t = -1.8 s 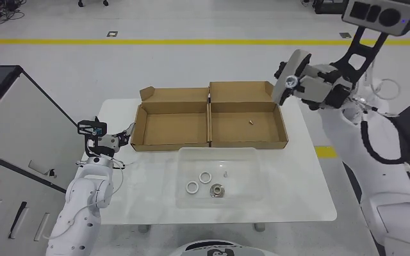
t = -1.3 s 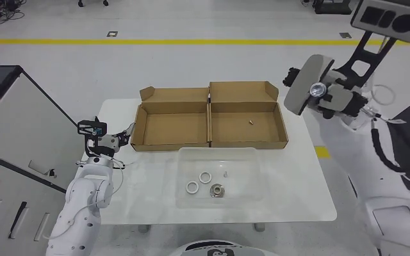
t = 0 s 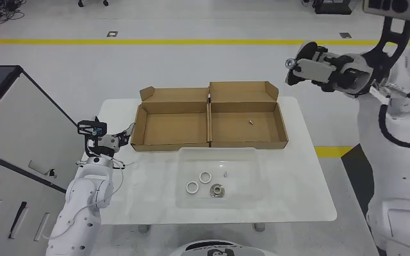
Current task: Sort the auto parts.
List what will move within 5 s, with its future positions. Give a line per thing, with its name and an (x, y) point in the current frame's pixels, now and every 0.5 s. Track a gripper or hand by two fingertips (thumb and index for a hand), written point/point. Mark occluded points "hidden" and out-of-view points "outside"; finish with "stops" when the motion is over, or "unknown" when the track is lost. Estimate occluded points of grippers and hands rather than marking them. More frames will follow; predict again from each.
silver socket bolt: (291, 63) hidden hidden hidden (259, 118) (254, 126) (253, 124) (252, 123) hidden hidden (250, 125)
robot's right gripper: (286, 66)/(285, 65) (277, 75)/(278, 75) (281, 85)/(282, 85) (270, 100)/(271, 99) (261, 118)/(261, 118) (257, 127)/(257, 127) (257, 123)/(257, 123) (256, 124)/(256, 123) (252, 128)/(252, 128) (244, 131)/(258, 121) (236, 124)/(257, 104)

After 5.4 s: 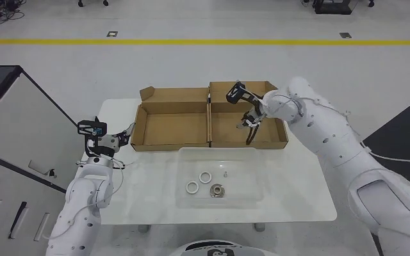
silver hex bolt: (225, 174) (225, 174) (225, 174) (225, 174) (225, 174) hidden hidden hidden (225, 175) (224, 172) (225, 164)
robot's right gripper: (236, 129)/(257, 104) (243, 152)/(257, 118) (234, 172)/(240, 134) (230, 179)/(233, 142) (229, 185)/(231, 147) (230, 194)/(229, 156) (226, 191)/(226, 159) (225, 186)/(227, 163) (227, 180)/(228, 167) (227, 170)/(227, 170) (226, 162)/(226, 162)

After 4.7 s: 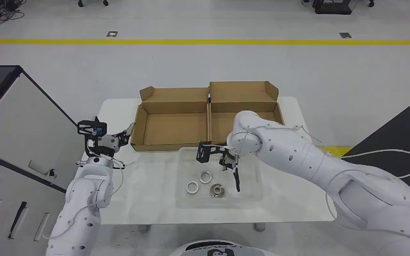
silver hex bolt: (224, 169) (227, 161) (225, 161) (234, 143) (239, 132) (240, 130) (253, 124) (286, 119) (302, 118) stops
robot's right gripper: (226, 167)/(226, 167) (230, 159)/(230, 159) (228, 160)/(228, 160) (231, 149)/(231, 148) (238, 131)/(238, 131) (239, 131)/(239, 130) (243, 126)/(243, 125) (279, 118)/(278, 117) (296, 126)/(295, 126) (357, 127)/(355, 126) (310, 116)/(309, 115)

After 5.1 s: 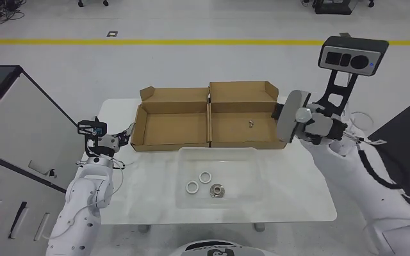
silver hex bolt: (304, 115) (330, 121) (346, 113) (334, 118) (344, 117) (347, 117) (328, 106) (303, 92) (278, 78) (254, 85) (243, 100)
robot's right gripper: (291, 120)/(290, 119) (345, 122)/(343, 122) (303, 119)/(302, 118) (302, 125)/(301, 125) (329, 123)/(328, 123) (329, 123)/(328, 123) (304, 99)/(304, 98) (295, 90)/(295, 90) (280, 77)/(280, 77) (258, 83)/(258, 82) (245, 101)/(245, 100)

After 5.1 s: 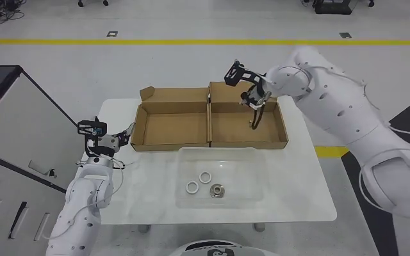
silver hex bolt: (242, 103) (241, 110) (239, 116) (236, 122) (234, 125) hidden (238, 125) stops
robot's right gripper: (245, 102)/(245, 102) (245, 109)/(245, 109) (243, 115)/(244, 115) (240, 122)/(240, 122) (239, 126)/(239, 126) (237, 130)/(242, 126) (229, 124)/(242, 115) (220, 115)/(240, 100) (222, 111)/(232, 92) (240, 127)/(243, 103) (276, 141)/(271, 113)

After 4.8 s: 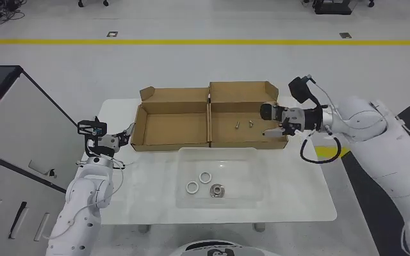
robot's left gripper: (93, 119)/(135, 124) (93, 119)/(135, 124) (93, 119)/(135, 124) (127, 106)/(166, 126) (176, 113)/(198, 151) (206, 133)/(219, 174) (211, 152)/(222, 191) (210, 155)/(220, 191) (210, 155)/(221, 191) (210, 158)/(219, 195) (212, 164)/(218, 199)
robot's right gripper: (263, 137)/(261, 111) (291, 144)/(282, 116) stops

